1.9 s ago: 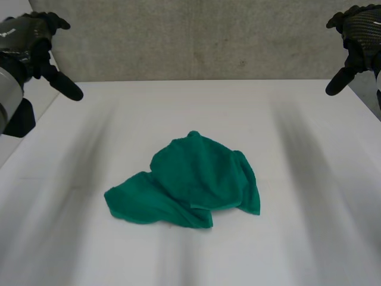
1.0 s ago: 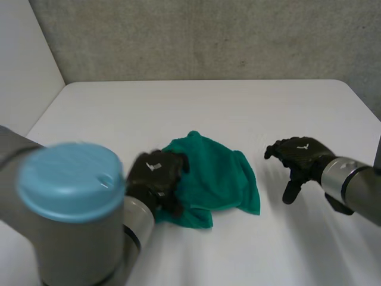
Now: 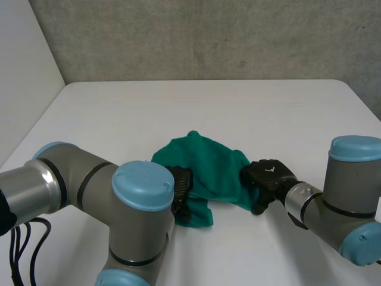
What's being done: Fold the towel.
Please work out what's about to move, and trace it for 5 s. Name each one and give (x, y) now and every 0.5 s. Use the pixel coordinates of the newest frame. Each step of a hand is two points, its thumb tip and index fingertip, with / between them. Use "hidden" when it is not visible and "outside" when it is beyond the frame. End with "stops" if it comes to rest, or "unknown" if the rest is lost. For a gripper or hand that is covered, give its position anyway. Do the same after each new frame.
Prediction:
green towel: (187, 181) (197, 175) (208, 164) (192, 167) (192, 52) (185, 141) (182, 149) (184, 151) (192, 145) (241, 116) (272, 101)
left gloved robot hand: (186, 218)/(189, 193) (187, 221)/(191, 196) (171, 195)/(175, 172) (111, 159)/(121, 135) outside (97, 161)/(107, 143) (105, 193)/(115, 175) (96, 200)/(105, 182) (60, 169)/(65, 151) outside outside
right gloved robot hand: (256, 212)/(244, 185) (295, 173)/(284, 153) (331, 144)/(319, 128) (360, 164)/(344, 151) outside (301, 138)/(290, 124) (300, 152)/(288, 138) (310, 160)/(297, 146) (337, 159)/(322, 147) outside outside

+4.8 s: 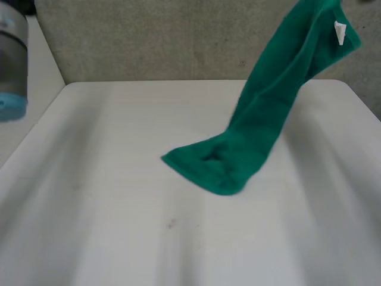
green towel: (271, 98) (273, 105) (274, 112) (262, 130) (202, 172) (210, 74) (197, 109) (185, 153) (191, 148) (201, 157) (163, 121)
left gloved robot hand: outside outside outside (188, 158)/(192, 144) (80, 152)/(89, 136) (77, 68)/(84, 48) (90, 128)/(99, 87) (97, 188)/(105, 147) (68, 179)/(74, 159) (47, 182)/(59, 161) (50, 102)/(58, 81)
right gloved robot hand: outside outside outside outside (323, 151)/(309, 141) (329, 69)/(319, 51) (312, 120)/(301, 102) (298, 171)/(286, 155) (321, 163)/(308, 148) (354, 169)/(338, 157) (356, 83)/(350, 72)

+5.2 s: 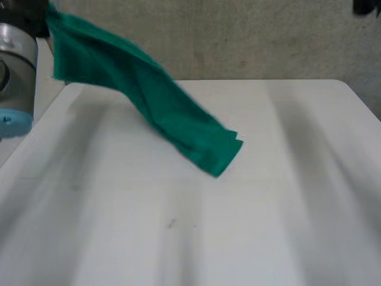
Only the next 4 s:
green towel: (138, 85) (136, 113) (106, 122) (148, 122) (202, 157) (213, 167) (213, 167) (208, 163) (201, 158)
left gloved robot hand: (43, 35)/(48, 15) (57, 63)/(65, 39) outside (39, 110)/(54, 83) (65, 149)/(75, 128) (72, 160)/(82, 141) (73, 159)/(82, 141) (73, 161)/(82, 142) (61, 186)/(74, 168)
right gloved robot hand: (359, 12)/(358, 0) (268, 132)/(249, 89) (185, 154)/(188, 142) (298, 132)/(285, 118) (299, 172)/(281, 147) (304, 223)/(281, 189) (303, 227)/(285, 199) (308, 208)/(294, 190) (357, 170)/(340, 154)

